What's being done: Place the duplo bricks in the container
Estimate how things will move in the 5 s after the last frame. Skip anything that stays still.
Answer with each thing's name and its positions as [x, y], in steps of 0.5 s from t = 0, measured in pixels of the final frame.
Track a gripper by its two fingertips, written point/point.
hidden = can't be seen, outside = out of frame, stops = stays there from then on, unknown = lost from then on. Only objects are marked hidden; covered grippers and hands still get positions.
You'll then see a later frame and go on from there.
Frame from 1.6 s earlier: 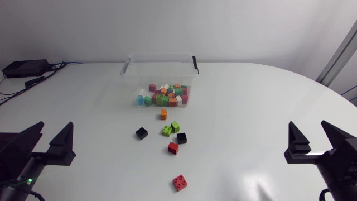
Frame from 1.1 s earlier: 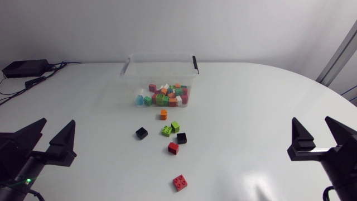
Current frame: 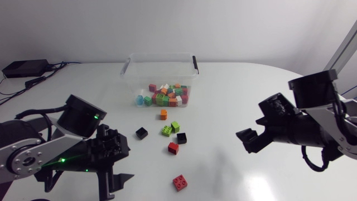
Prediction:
orange duplo brick: hidden hidden hidden hidden hidden [129, 155] [121, 113] [128, 74] [147, 49] [148, 77] [150, 93]
robot's left gripper: [129, 152]/[132, 179] [136, 190]/outside [141, 199]/outside outside [136, 200]/outside [130, 155]/[130, 166] [121, 111]/[124, 120] [127, 75]/[132, 82] [146, 52]/[151, 57] [140, 51]/[151, 59] [119, 55]/[135, 68]
robot's right gripper: [235, 138]/[256, 125] [215, 159]/[228, 136] [206, 175]/[215, 148] [202, 180]/[209, 153] [186, 184]/[200, 164] [172, 186]/[189, 171] [179, 188]/[188, 179] [187, 164]/[193, 157] [183, 110]/[190, 106] [178, 75]/[186, 72] [167, 62]/[174, 60]

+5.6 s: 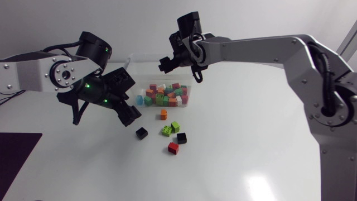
black duplo brick: [142, 133] [142, 133] [143, 135] [140, 112] [137, 89] [137, 69] [142, 58] [153, 67] [156, 88] [156, 88] hidden
black duplo brick: [182, 138] [182, 138] [182, 138] [182, 138] [182, 138] [185, 132] [189, 111] [187, 71] [174, 57] [171, 78] [173, 91]
robot's left gripper: [128, 101]/[141, 119] [132, 120]/[144, 134] [137, 130]/[145, 141] [140, 133]/[144, 138] [136, 96]/[142, 101] [132, 78]/[139, 84] [141, 52]/[148, 56] [144, 57]/[158, 64] [114, 46]/[133, 60] [121, 84]/[134, 101] [142, 105]/[155, 120]
robot's right gripper: [164, 66]/[181, 59] [183, 76]/[204, 67] [187, 113]/[206, 101] [182, 139]/[201, 130] [175, 145]/[193, 137] [180, 140]/[188, 138] [187, 113]/[195, 111] [180, 73]/[188, 71] [167, 58]/[175, 57] [159, 64]/[173, 60] [177, 47]/[200, 42]

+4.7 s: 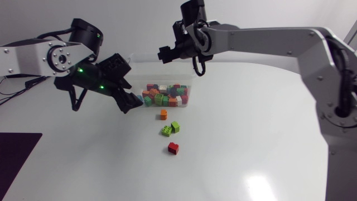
orange duplo brick: [163, 114] [163, 114] [163, 114] [163, 114] [163, 114] [154, 110] [140, 90] [138, 70] [149, 77] [162, 90] [168, 95]
lime green duplo brick: [175, 127] [175, 127] [175, 127] [175, 127] [175, 127] [175, 127] hidden hidden hidden [188, 79] [183, 51]
robot's left gripper: [131, 90]/[143, 108] [144, 103]/[159, 116] [154, 110]/[171, 120] [155, 116]/[170, 123] [160, 116]/[168, 119] [154, 115]/[158, 116] [139, 89]/[144, 90] [136, 71]/[141, 72] [145, 57]/[150, 58] [142, 57]/[158, 60] [120, 56]/[140, 65]
robot's right gripper: [163, 58]/[181, 54] [185, 58]/[208, 53] [195, 92]/[218, 84] [194, 105]/[216, 96] [191, 110]/[212, 100] [192, 120]/[210, 111] [175, 127]/[192, 117] [172, 129]/[186, 120] [174, 129]/[179, 125] [184, 106]/[189, 103] [180, 59]/[186, 57]

